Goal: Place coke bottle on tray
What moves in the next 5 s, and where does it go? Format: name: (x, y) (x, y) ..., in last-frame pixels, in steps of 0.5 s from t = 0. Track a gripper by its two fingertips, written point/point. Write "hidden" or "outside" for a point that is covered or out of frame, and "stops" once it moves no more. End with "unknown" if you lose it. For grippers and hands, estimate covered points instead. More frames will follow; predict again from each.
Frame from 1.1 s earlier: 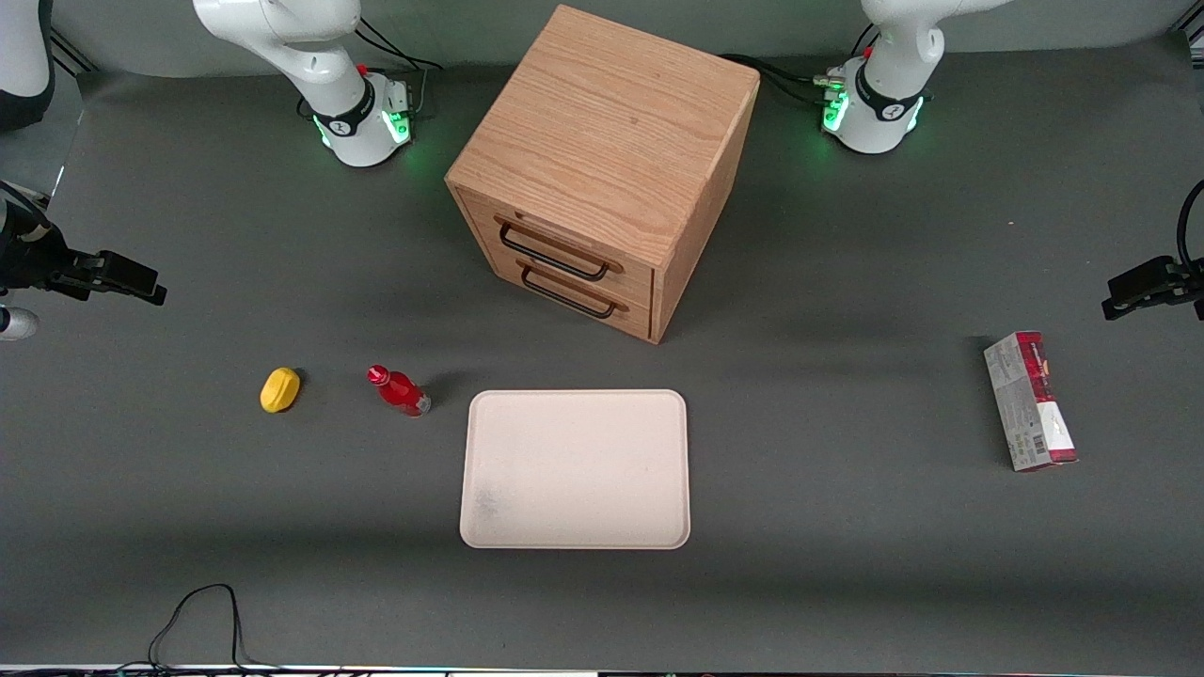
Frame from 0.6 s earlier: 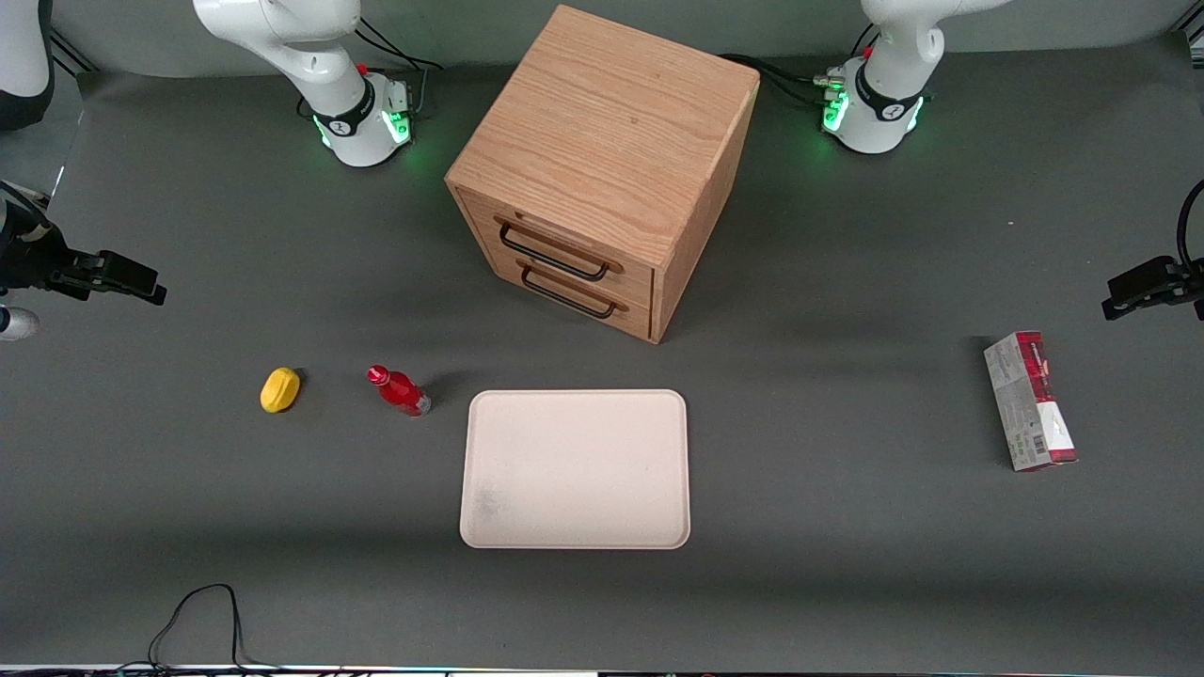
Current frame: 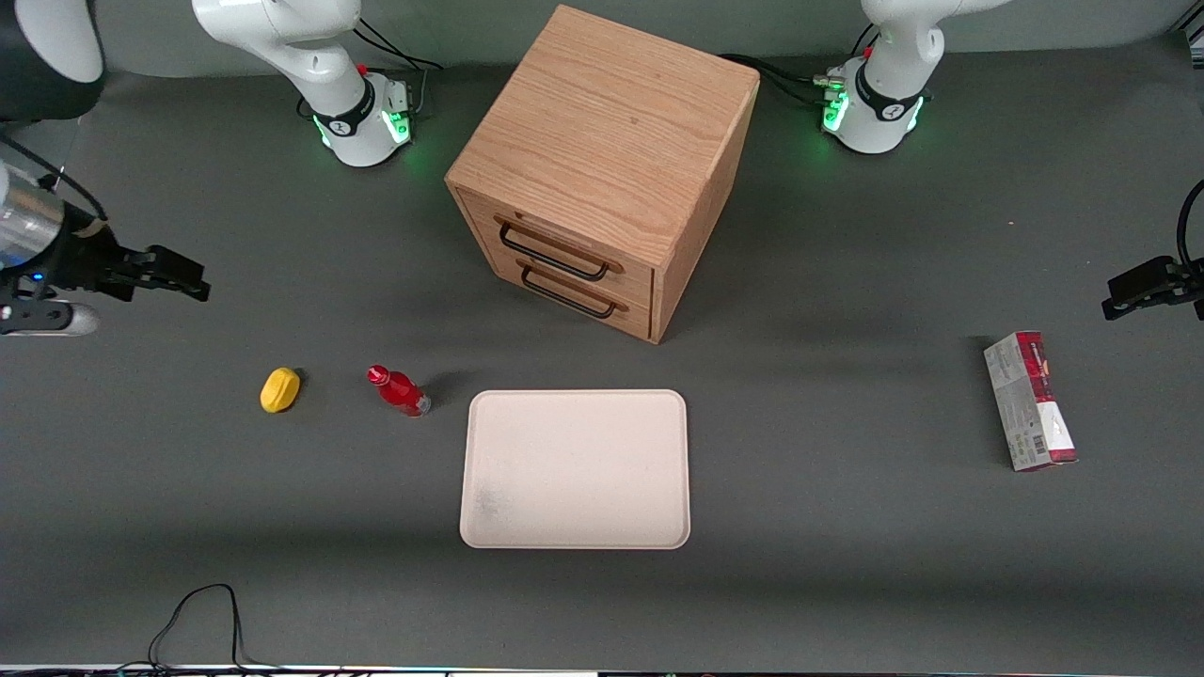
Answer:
red coke bottle: (399, 389) (399, 389) (399, 389) (399, 389) (399, 389) (399, 389) (399, 390) (398, 391) (390, 387) (353, 361) (317, 337)
gripper: (138, 295)/(207, 295) (230, 294)/(299, 292) (280, 333)/(345, 331) (337, 360)/(394, 356) (354, 366)/(407, 363) (358, 381)/(411, 378) (361, 385)/(408, 382) (377, 384)/(395, 382) (367, 382)/(386, 381) (314, 351)/(337, 350) (265, 316)/(291, 315)

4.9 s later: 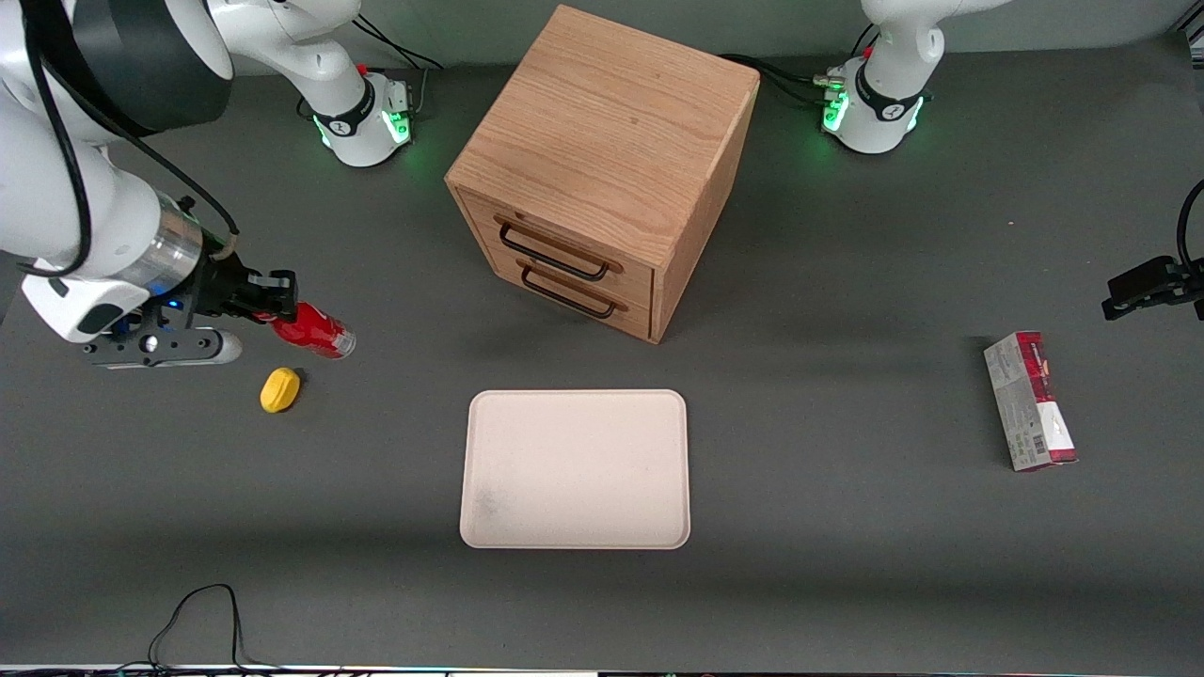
red coke bottle: (312, 329) (332, 358) (418, 394) (447, 433) (477, 471) (489, 485) stops
gripper: (268, 317)/(294, 316) (290, 349)/(316, 347) (388, 383)/(413, 379) (432, 442)/(455, 438) (463, 479)/(484, 475) (468, 482)/(488, 478) (449, 485)/(502, 478) (399, 413)/(465, 415) (316, 328)/(390, 333) (169, 296)/(240, 307) (131, 279)/(198, 287)

